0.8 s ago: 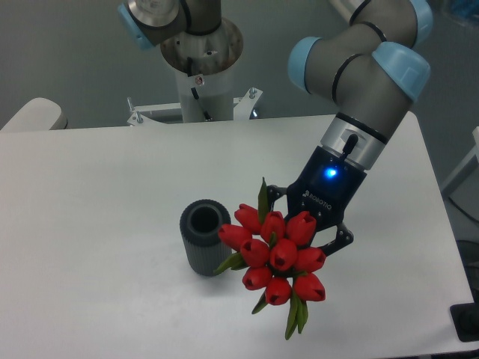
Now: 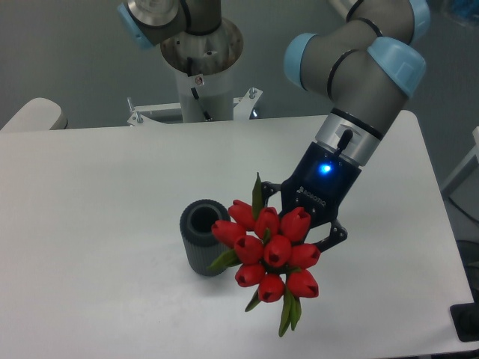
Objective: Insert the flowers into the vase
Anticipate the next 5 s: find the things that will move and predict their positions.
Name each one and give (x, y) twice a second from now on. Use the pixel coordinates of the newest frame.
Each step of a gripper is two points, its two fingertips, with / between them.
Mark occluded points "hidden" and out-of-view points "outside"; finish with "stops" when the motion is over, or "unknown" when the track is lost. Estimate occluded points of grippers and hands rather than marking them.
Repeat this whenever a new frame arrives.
red tulip bouquet: (266, 254) (246, 251) (239, 239) (246, 228) (249, 221) (248, 213) (247, 176) (226, 148) (205, 142) (198, 149) (198, 166)
gripper: (280, 270)/(261, 257) (260, 271)/(240, 257) (244, 266)/(225, 251) (244, 258)/(225, 241) (248, 256)/(229, 239) (243, 255)/(224, 238) (244, 211)/(225, 194) (219, 188)/(202, 171) (203, 177)/(186, 161) (198, 185)/(183, 170) (201, 200)/(187, 186)

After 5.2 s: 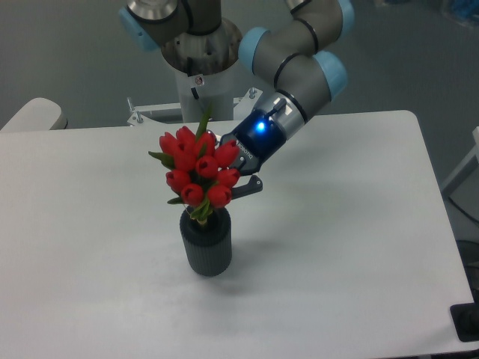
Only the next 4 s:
red tulip bouquet: (198, 173) (199, 181) (198, 192) (202, 203) (208, 213) stops
gripper: (201, 206)/(188, 192) (202, 211)/(189, 197) (212, 218)/(188, 192) (226, 222)/(193, 189) (237, 222)/(203, 190) (294, 211)/(254, 185) (362, 219)/(316, 198) (413, 233)/(367, 212) (426, 226)/(385, 200)

